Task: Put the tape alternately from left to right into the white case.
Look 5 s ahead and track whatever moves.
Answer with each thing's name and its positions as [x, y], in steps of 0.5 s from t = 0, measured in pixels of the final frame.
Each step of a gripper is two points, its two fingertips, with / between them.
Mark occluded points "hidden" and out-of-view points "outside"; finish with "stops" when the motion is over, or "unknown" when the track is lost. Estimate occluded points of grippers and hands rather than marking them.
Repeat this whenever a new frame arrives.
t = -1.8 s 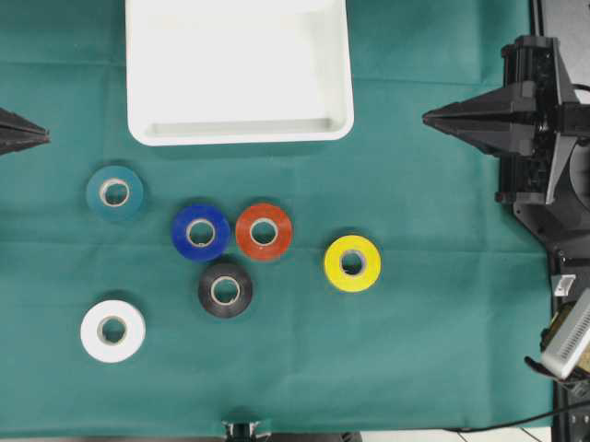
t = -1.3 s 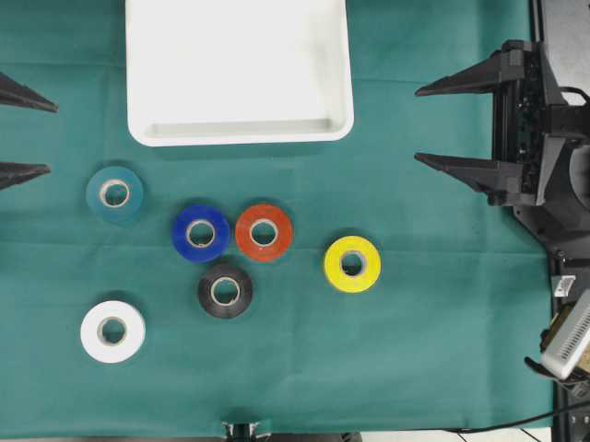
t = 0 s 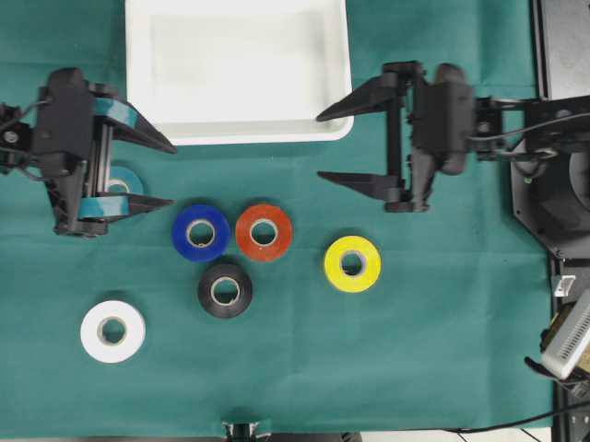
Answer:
robot's left gripper: [174, 146]/[169, 211] [180, 140]/[177, 202] [176, 141]/[174, 202] [174, 141]/[172, 202] stops
robot's right gripper: [322, 177]/[323, 117] [277, 182]/[279, 125] [280, 183]/[281, 126] [280, 183]/[281, 126] [291, 195]/[290, 138] [337, 243]/[327, 185] [363, 249]/[351, 192] [357, 254]/[347, 201] [354, 262]/[344, 212] [348, 264]/[339, 215] [342, 256]/[336, 226]

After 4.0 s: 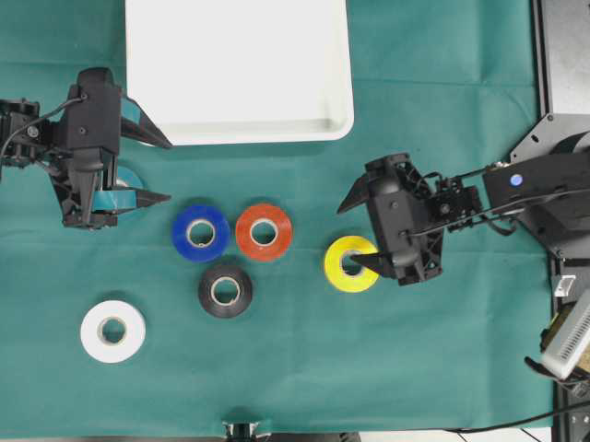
yellow tape roll: [352, 263] [349, 261] [346, 258] [343, 257] [340, 257] [325, 230] [286, 170] [258, 117] [244, 87] [241, 87] [232, 87]
robot's right gripper: [354, 262]/[344, 212] [348, 264]/[340, 215] [343, 258]/[336, 223] [337, 245]/[336, 238] [336, 243]/[335, 236] [325, 222]/[324, 215] [287, 156]/[287, 149] [241, 95]/[242, 88] [243, 72]/[244, 65] [242, 73]/[245, 63] [238, 95]/[251, 41]

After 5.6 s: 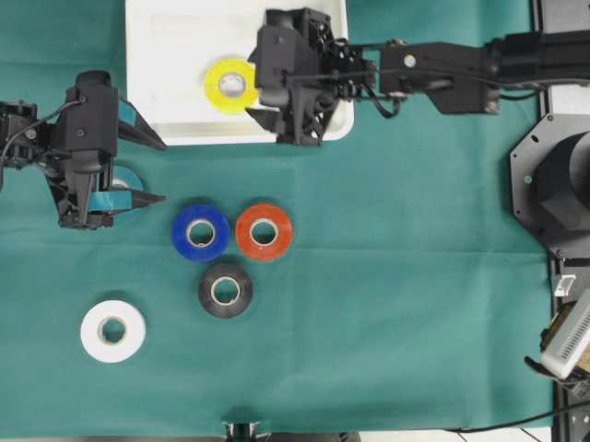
robot's left gripper: [165, 143]/[163, 204] [165, 143]/[163, 203] [165, 143]/[163, 203] [165, 155]/[161, 216] [155, 219]/[138, 280] [139, 266]/[111, 326] [136, 271]/[109, 327] [143, 282]/[117, 334] [142, 283]/[117, 333] [134, 301]/[126, 317] [142, 308]/[133, 324]
robot's right gripper: [244, 112]/[254, 57] [262, 174]/[262, 116] [286, 214]/[280, 156] stops

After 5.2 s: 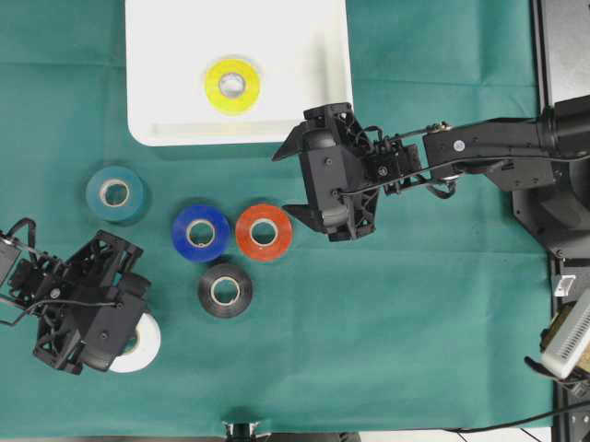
white tape roll: [128, 341] [153, 261] [177, 182] [196, 121] [205, 84] [214, 46] [225, 28] [232, 31] stops
robot's left gripper: [147, 315]/[138, 332] [159, 282]/[152, 300] [186, 169]/[185, 187] [200, 71]/[202, 90] [217, 11]/[222, 29] outside/[224, 8] outside/[226, 10] outside/[233, 31] outside/[228, 37] [196, 23]/[209, 87] [187, 86]/[188, 153]

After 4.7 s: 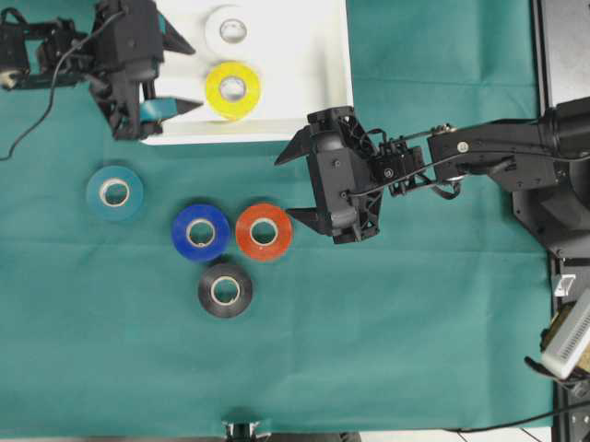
robot's left gripper: [193, 45]/[202, 110] [179, 110]/[175, 176] [161, 128]/[154, 194] stops
robot's right gripper: [288, 219]/[280, 161] [288, 219]/[281, 161] [288, 219]/[280, 161] [288, 251]/[275, 194] [277, 293]/[259, 237] [271, 334]/[247, 280] [257, 332]/[235, 280] [251, 337]/[228, 286] [246, 328]/[228, 281] [239, 322]/[226, 274] [241, 321]/[231, 278]

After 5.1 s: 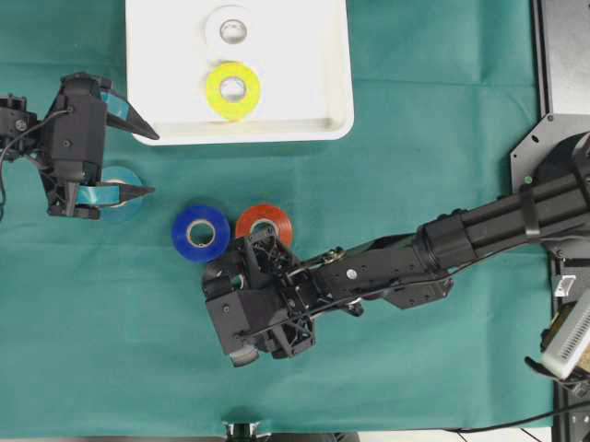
black tape roll: [229, 282] [229, 282] [224, 283] [231, 274] [252, 212] [269, 134] [283, 71] [292, 43] [298, 28] [296, 31] [295, 33]
robot's right gripper: [240, 318]/[232, 283] [234, 305]/[233, 299] [229, 308]/[228, 301] [235, 303]/[233, 296] [253, 238]/[252, 231] [266, 161]/[266, 154] [276, 95]/[277, 88] [289, 53]/[291, 47] [287, 45]/[290, 39] [286, 49]/[293, 30] [280, 65]/[299, 14]

